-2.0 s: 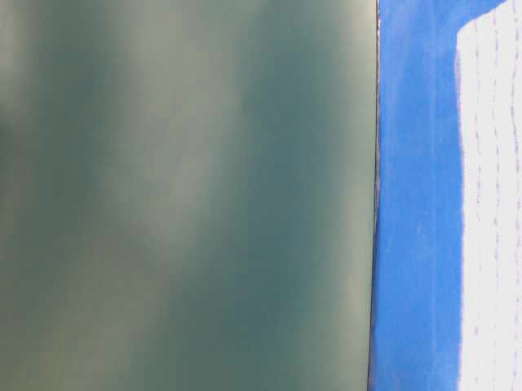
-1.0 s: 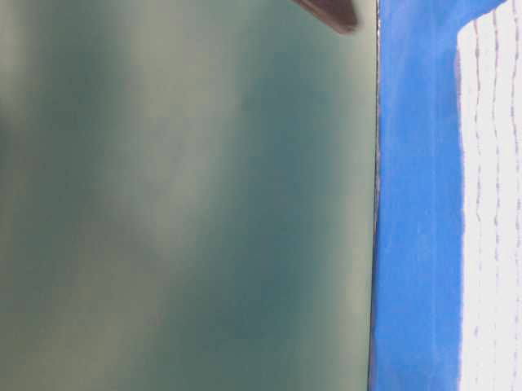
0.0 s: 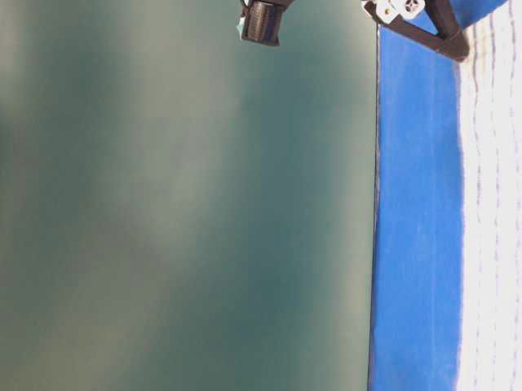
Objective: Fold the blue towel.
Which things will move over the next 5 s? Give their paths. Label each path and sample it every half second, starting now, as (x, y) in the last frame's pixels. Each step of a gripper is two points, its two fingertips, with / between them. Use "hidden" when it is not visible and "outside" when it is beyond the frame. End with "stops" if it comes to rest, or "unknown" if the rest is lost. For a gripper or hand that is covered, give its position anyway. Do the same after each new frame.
blue-striped white towel: (492, 200) (489, 201) (473, 198) hidden hidden hidden hidden hidden hidden hidden hidden
right gripper: (466, 55)/(462, 59) (456, 54)/(452, 58) (423, 44)/(418, 48) outside outside outside outside (501, 1)/(494, 3) outside (520, 4)/(520, 9) outside

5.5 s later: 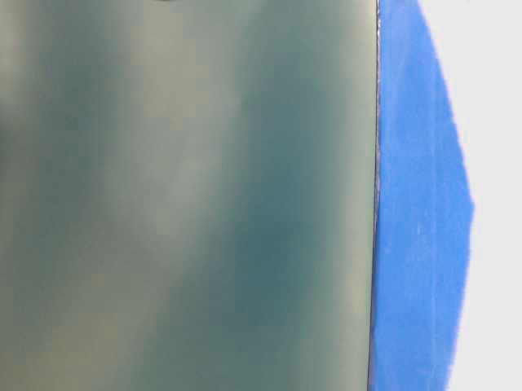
blue-striped white towel: (487, 187) (431, 194) (427, 187) (424, 153) (408, 66) (424, 34) hidden (465, 130) (462, 140) (466, 149) (467, 151)
left gripper: outside outside outside (354, 145)/(344, 140) (349, 0)/(339, 0) outside outside (520, 114)/(520, 114) (520, 157)/(520, 144) (469, 252)/(445, 231) (308, 323)/(297, 307)
right gripper: outside outside (303, 58)/(299, 62) (277, 127)/(274, 131) (298, 160)/(294, 164) outside outside (334, 172)/(329, 176) (340, 173)/(335, 177) (322, 154)/(318, 158) (264, 88)/(257, 93)

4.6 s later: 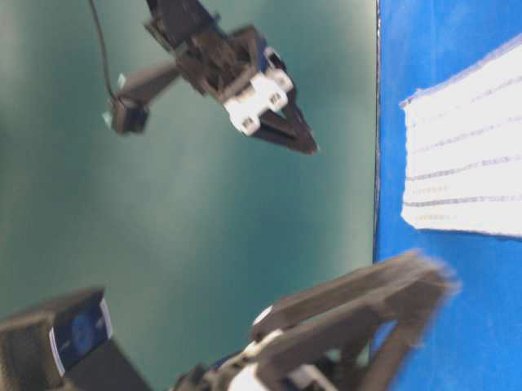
blue-striped white towel: (467, 151) (467, 151) (467, 151) (467, 151) (467, 151) (467, 151) (465, 151) (456, 151) (444, 152) (432, 153) (438, 148)
left gripper: (453, 279)/(421, 256) (264, 336)/(258, 322) (244, 353)/(239, 348) (308, 285)/(303, 280) (372, 216)/(367, 211) (423, 194)/(418, 192) (417, 195)/(413, 192) (400, 197)/(396, 194) (379, 199)/(375, 197) (358, 202)/(354, 199) (384, 209)/(378, 204)
right gripper: (316, 148)/(312, 152) (247, 69)/(241, 74) (247, 35)/(240, 41) (304, 65)/(298, 71) (362, 96)/(357, 101) (419, 105)/(414, 110) (419, 108)/(414, 113) (398, 105)/(393, 109) (371, 100)/(366, 104) (344, 94)/(339, 98) (375, 65)/(369, 70)

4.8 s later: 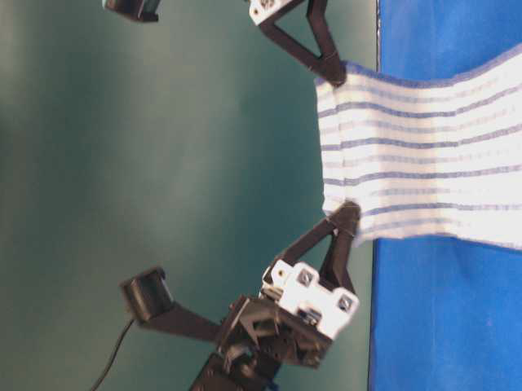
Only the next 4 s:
blue-striped white towel: (427, 152) (455, 140) (488, 133) (491, 147) stops
left gripper: (356, 207)/(352, 203) (428, 212)/(420, 205) (503, 214)/(493, 208) (519, 226)/(499, 216) outside outside outside outside outside
right gripper: (343, 80)/(338, 85) (424, 41)/(417, 47) (491, 33)/(482, 39) (517, 38)/(512, 48) outside outside outside outside outside

